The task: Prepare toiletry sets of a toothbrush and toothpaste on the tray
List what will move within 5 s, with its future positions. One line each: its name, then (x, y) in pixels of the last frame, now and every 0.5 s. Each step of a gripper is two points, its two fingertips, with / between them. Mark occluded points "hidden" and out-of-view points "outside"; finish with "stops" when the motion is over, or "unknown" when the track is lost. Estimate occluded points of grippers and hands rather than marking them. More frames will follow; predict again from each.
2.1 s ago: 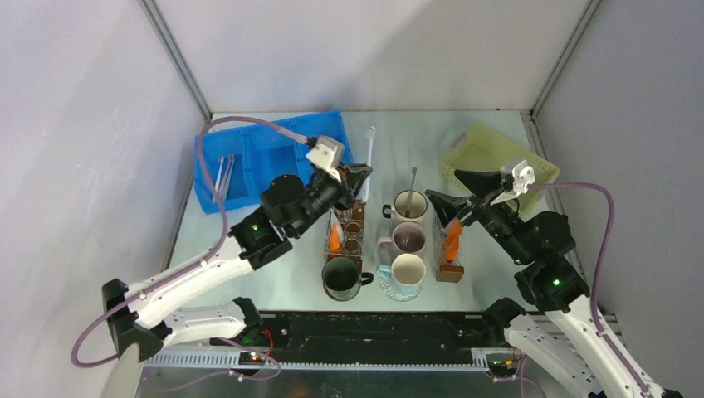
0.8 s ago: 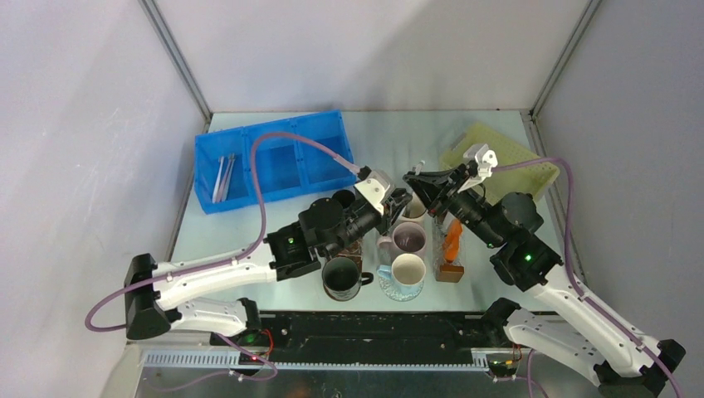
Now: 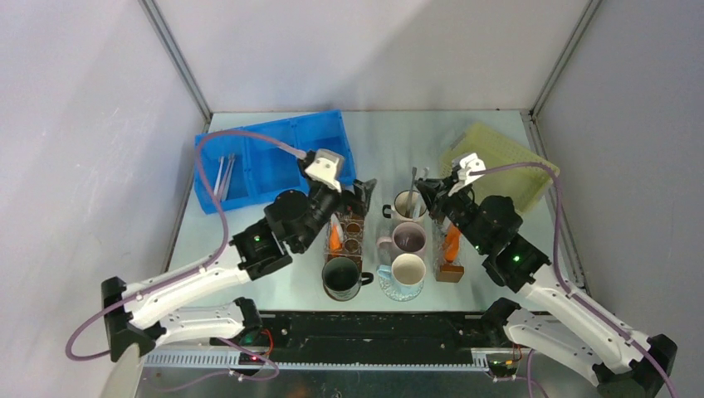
white toothbrush: (420, 194) (415, 215) (414, 223) (408, 221) stops
pale blue toothbrush: (228, 177) (228, 177) (228, 177) (228, 177) (228, 177) (228, 177) (228, 177) (228, 177) (228, 177) (229, 177) (245, 177)
pink toothbrush: (224, 179) (224, 179) (224, 179) (224, 179) (224, 179) (224, 179) (224, 179) (224, 179) (224, 179) (226, 179) (241, 180)
slim white toothbrush: (218, 179) (218, 179) (218, 179) (218, 179) (218, 179) (218, 179) (218, 179) (218, 179) (218, 179) (220, 179) (236, 181)
blue three-compartment bin: (275, 161) (275, 161) (275, 161) (275, 161) (275, 161) (275, 161) (275, 161) (275, 161) (275, 161) (277, 160) (292, 157)
robot's left gripper: (339, 164)/(374, 178) (278, 167)/(314, 168) (264, 173)/(300, 170) (260, 174)/(296, 171) (251, 176)/(287, 171) (224, 175)/(257, 165) (212, 164)/(235, 153) (218, 174)/(234, 166) (225, 184)/(239, 179) (234, 182)/(245, 177) (260, 177)/(272, 172)
robot's right gripper: (418, 179)/(418, 179) (409, 203)/(410, 203) (412, 213)/(412, 213) (410, 216)/(414, 216) (410, 214)/(425, 212) (444, 192)/(476, 189) (478, 191)/(518, 191) (488, 192)/(529, 195) stops

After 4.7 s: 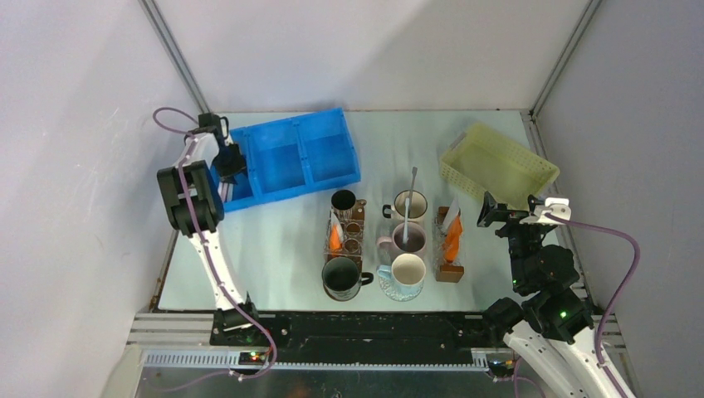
pale blue toothbrush: (231, 177) (258, 177) (259, 177) (260, 176) (264, 175) (264, 170) (261, 164) (268, 148) (301, 141) (353, 163) (402, 189)
pink toothbrush: (227, 179) (254, 180) stops
slim white toothbrush: (221, 179) (251, 182) stops
blue three-compartment bin: (278, 159) (304, 154) stops
robot's left gripper: (238, 182)/(250, 177) (261, 173)/(274, 167) (256, 178)/(268, 172) (260, 184)/(271, 179) (268, 181)/(271, 180) (273, 180)/(273, 180) (265, 167)/(265, 167) (265, 142)/(265, 142) (299, 146)/(299, 146) (359, 173)/(359, 173) (406, 197)/(406, 197)
robot's right gripper: (488, 191)/(529, 194) (489, 191)/(530, 194) (489, 192)/(530, 194) (490, 192)/(531, 195) (490, 192)/(531, 194) (491, 192)/(532, 195) (492, 192)/(533, 195) (491, 193)/(532, 195) (477, 198)/(517, 192) (444, 194)/(475, 176) (416, 193)/(436, 175)

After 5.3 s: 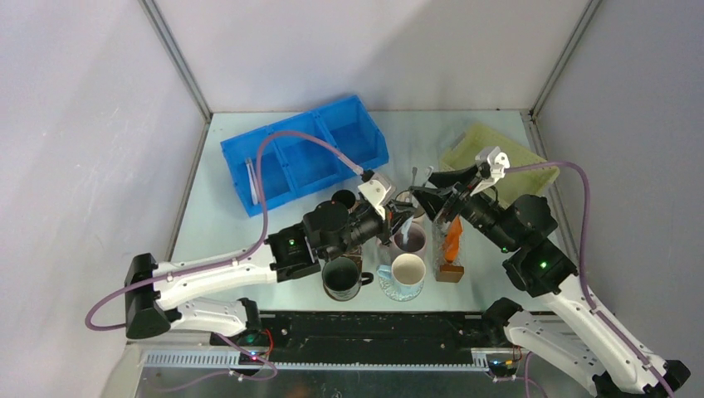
pale blue toothbrush: (415, 202) (422, 201) (422, 214) (412, 241) (411, 251) stops
robot's left gripper: (415, 208)/(415, 208) (409, 199)/(422, 211) (362, 175)/(393, 193) (301, 172)/(335, 174) (286, 179)/(319, 176) (275, 181)/(307, 173) (263, 188)/(292, 176) (254, 174)/(278, 161) (252, 162)/(271, 148) (279, 163)/(301, 150) (291, 165)/(313, 154)
robot's right gripper: (411, 185)/(425, 173) (420, 181)/(420, 180) (420, 192)/(420, 192) (405, 230)/(405, 230) (406, 239)/(408, 238) (407, 242)/(418, 235) (423, 227)/(451, 213) (442, 219)/(475, 207) (447, 217)/(482, 207) stops

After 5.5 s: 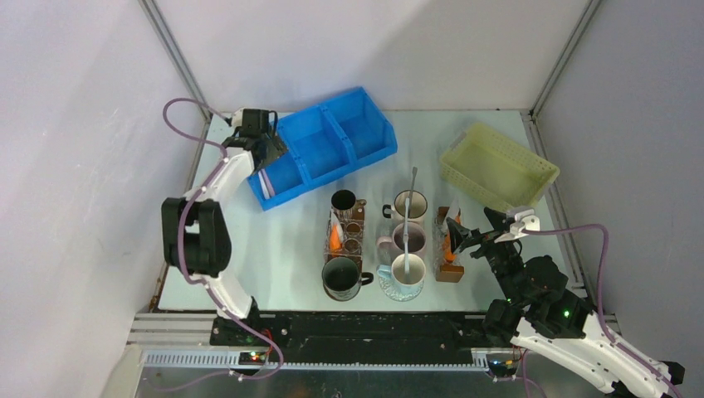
pink toothbrush: (265, 175) (265, 175) (264, 176) (267, 178) (269, 183) (266, 184) (260, 186) (258, 187) (254, 187) stops
slim white toothbrush: (261, 178) (261, 178) (260, 178) (262, 181) (265, 185) (262, 186) (256, 188) (253, 189) (250, 189) stops
blue three-compartment bin: (315, 147) (315, 147) (314, 148) (315, 149) (317, 151) (315, 153) (309, 155) (308, 156) stops
robot's left gripper: (260, 167)/(280, 153) (265, 181)/(283, 169) (269, 185)/(282, 176) (286, 193)/(298, 184) (283, 197)/(297, 188) (269, 193)/(282, 183) (267, 201)/(278, 191) (262, 202)/(272, 194) (251, 194)/(263, 186) (259, 199)/(268, 193) (249, 196)/(261, 190)

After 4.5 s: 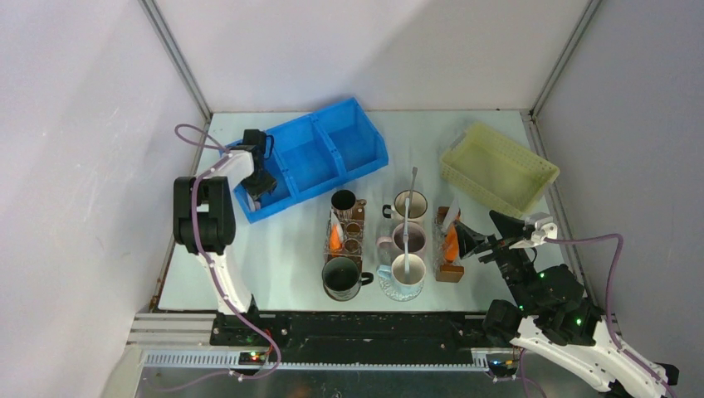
pink toothbrush: (251, 187) (250, 187) (243, 186) (243, 184) (244, 182) (244, 179) (247, 169) (277, 163) (307, 156) (343, 162) (373, 174)
robot's left gripper: (260, 200)/(269, 194) (247, 192)/(260, 187) (238, 192)/(257, 187) (239, 196)/(257, 190) (252, 190)/(252, 190) (251, 194)/(251, 194) (248, 178)/(248, 178) (263, 167)/(263, 167) (301, 161)/(301, 161) (347, 181)/(347, 181) (370, 188)/(370, 188)
robot's right gripper: (456, 220)/(489, 210) (455, 221)/(489, 211) (456, 221)/(489, 211) (456, 222)/(489, 212) (457, 221)/(490, 212) (458, 222)/(491, 212) (452, 223)/(486, 210) (438, 226)/(471, 208) (409, 220)/(440, 196) (398, 186)/(426, 163) (389, 176)/(404, 154)

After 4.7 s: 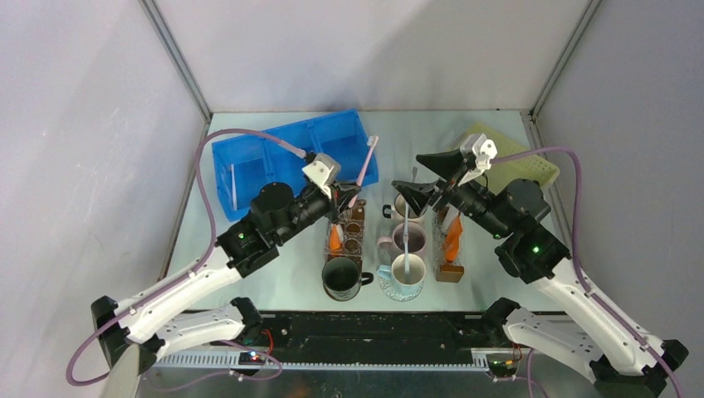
pink toothbrush: (364, 171) (376, 179) (383, 189) (385, 183) (383, 182) (373, 193) (368, 199) (366, 207) (364, 214) (361, 220) (359, 225)
robot's left gripper: (360, 186)/(360, 186) (375, 193)/(375, 193) (378, 198)/(378, 198) (368, 193)/(374, 202) (292, 163)/(326, 181) (236, 187)/(273, 187) (229, 188)/(266, 184) (225, 187)/(262, 182) stops
robot's right gripper: (394, 180)/(416, 156) (386, 177)/(398, 155) (389, 170)/(393, 160) (392, 167)/(393, 166) (390, 154)/(391, 153) (383, 169)/(383, 169) (378, 177)/(379, 176) (375, 183)/(376, 183) (370, 191)/(371, 191) (369, 197)/(370, 196) (370, 202)/(371, 202)

